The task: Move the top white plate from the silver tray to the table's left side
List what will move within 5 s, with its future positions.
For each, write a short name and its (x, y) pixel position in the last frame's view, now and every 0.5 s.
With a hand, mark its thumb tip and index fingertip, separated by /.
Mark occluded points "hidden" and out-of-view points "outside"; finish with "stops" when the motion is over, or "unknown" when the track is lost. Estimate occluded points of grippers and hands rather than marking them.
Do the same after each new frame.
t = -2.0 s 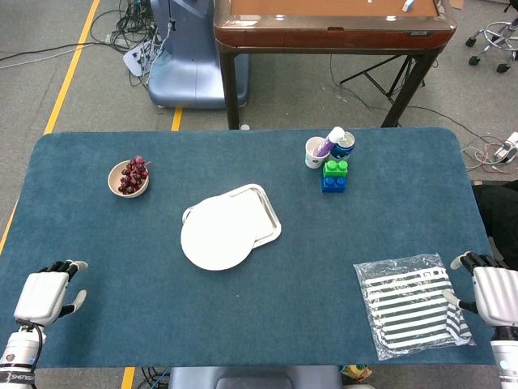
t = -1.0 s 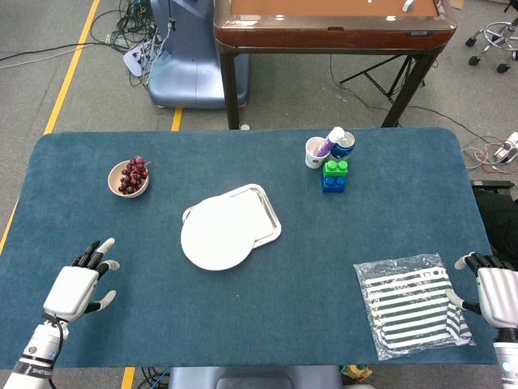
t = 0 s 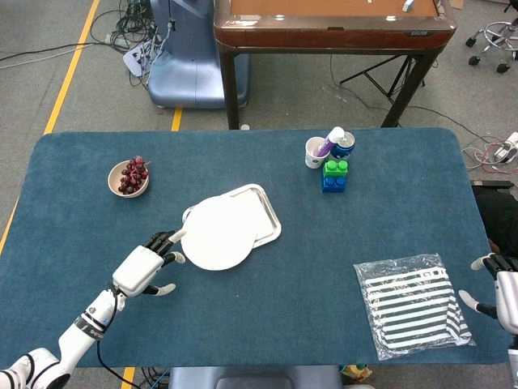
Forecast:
left hand: (174, 286)/(184, 261) (184, 282)/(193, 258) (187, 276)/(194, 254) (190, 274)/(198, 250) (193, 271)/(206, 239) (196, 268)/(206, 241) (197, 268)/(206, 244) (197, 265)/(206, 246) (196, 262)/(203, 246) (195, 261)/(202, 247) (193, 260)/(198, 248)
right hand: (460, 292)/(473, 267) (461, 292)/(474, 267) (462, 291)/(474, 267) (464, 290)/(476, 267) (467, 290)/(480, 266) (471, 289)/(486, 265) stops

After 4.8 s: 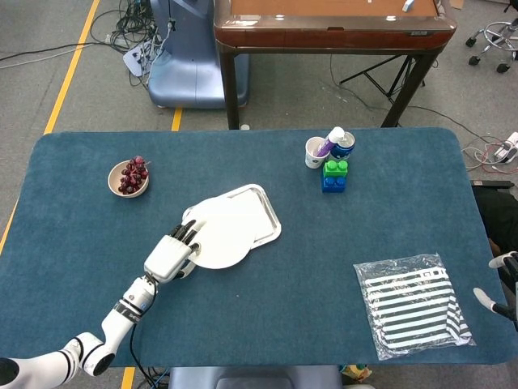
white round plate: (217, 233) (214, 233) (207, 231) (201, 227) (203, 229) (204, 229) (204, 227) (197, 227) (182, 227) (157, 224) (133, 221)
white round plate: (218, 232) (216, 232) (212, 231) (207, 229) stops
left hand: (194, 261)/(201, 248) (190, 259)/(195, 249) (183, 257)/(186, 246) (181, 255)/(183, 246) (187, 257)/(188, 248) (191, 256)/(191, 247) (192, 255)/(192, 247) (189, 251)/(189, 242) (176, 245)/(176, 236) (147, 238)/(146, 230) (121, 234)/(118, 226)

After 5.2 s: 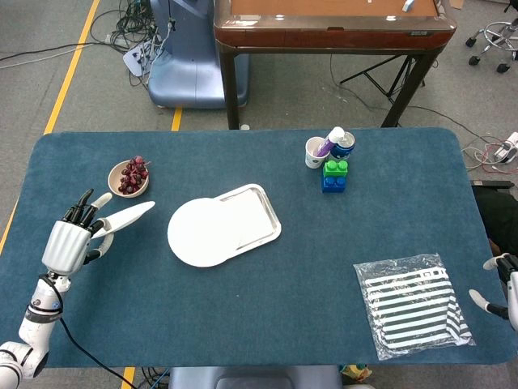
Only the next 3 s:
white round plate: (123, 220) (116, 227) (114, 233) (113, 243) (113, 254) stops
left hand: (112, 233)/(108, 226) (106, 239)/(104, 232) (104, 248)/(102, 239) (102, 264)/(102, 247) (104, 284)/(108, 247) (107, 296)/(112, 260) (96, 305)/(96, 271)

